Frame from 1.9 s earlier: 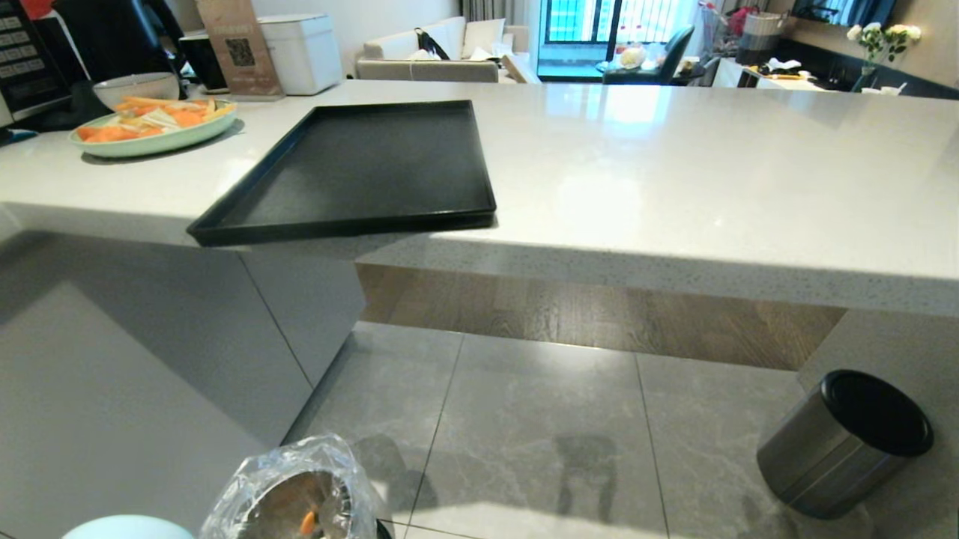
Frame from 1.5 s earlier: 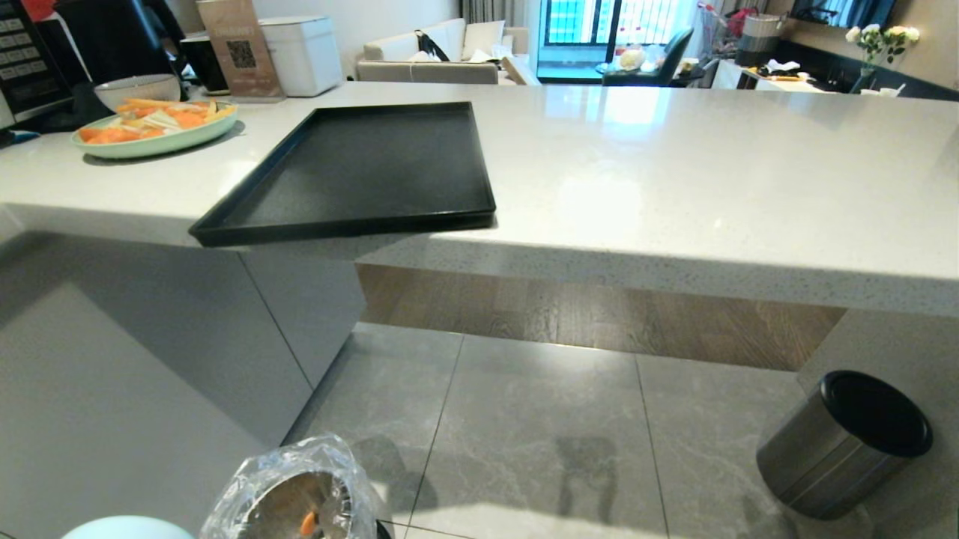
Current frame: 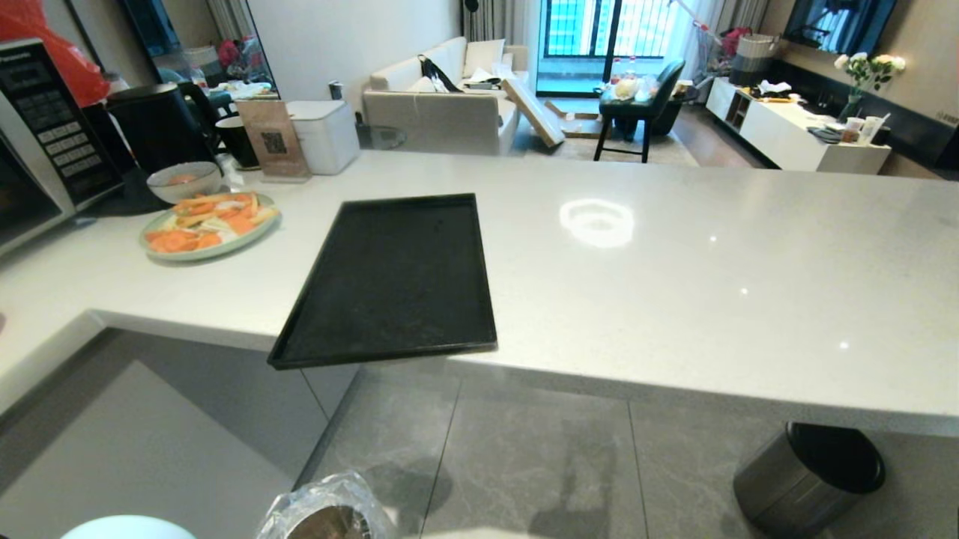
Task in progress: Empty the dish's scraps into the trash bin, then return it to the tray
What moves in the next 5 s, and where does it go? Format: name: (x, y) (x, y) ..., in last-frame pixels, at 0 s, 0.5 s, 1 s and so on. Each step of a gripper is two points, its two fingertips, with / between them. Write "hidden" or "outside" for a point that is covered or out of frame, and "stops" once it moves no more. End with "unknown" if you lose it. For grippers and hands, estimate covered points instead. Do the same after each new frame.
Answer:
light blue bowl: (129, 530) (129, 530) (129, 530) (129, 530) hidden hidden (171, 533) (226, 484) (328, 364) (380, 349) (412, 356)
robot's left gripper: outside outside outside outside outside outside outside (193, 469)/(196, 470) (304, 348)/(306, 348) (356, 337)/(358, 337) (389, 344)/(390, 345)

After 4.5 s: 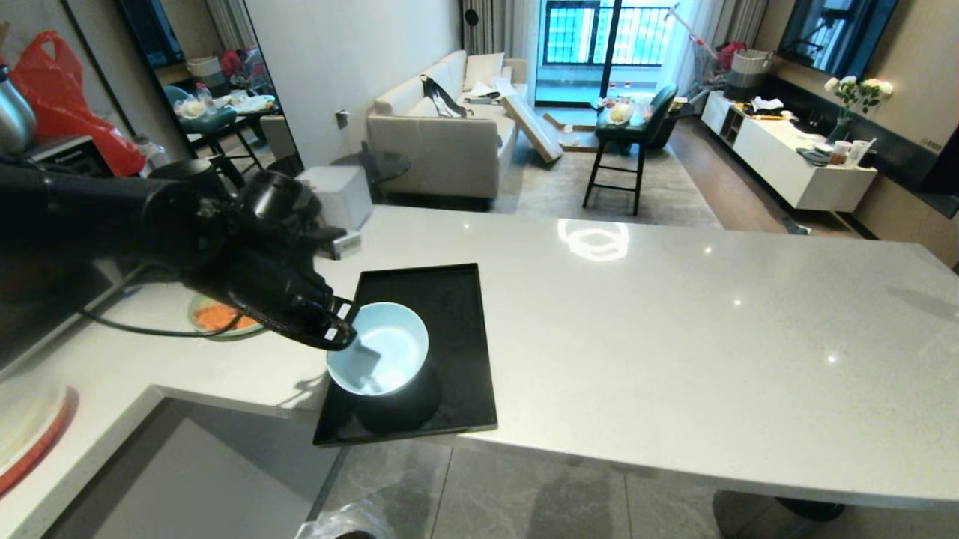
light blue bowl: (378, 349) (410, 356) (423, 359) stops
robot's left gripper: (353, 337)/(355, 337) (388, 344)/(389, 344) (400, 349)/(401, 349) (403, 350)/(404, 350) (403, 354)/(407, 355) (391, 345)/(422, 357) (382, 305)/(426, 320) (345, 280)/(391, 290) (268, 325)/(270, 326) (127, 427)/(129, 427) outside

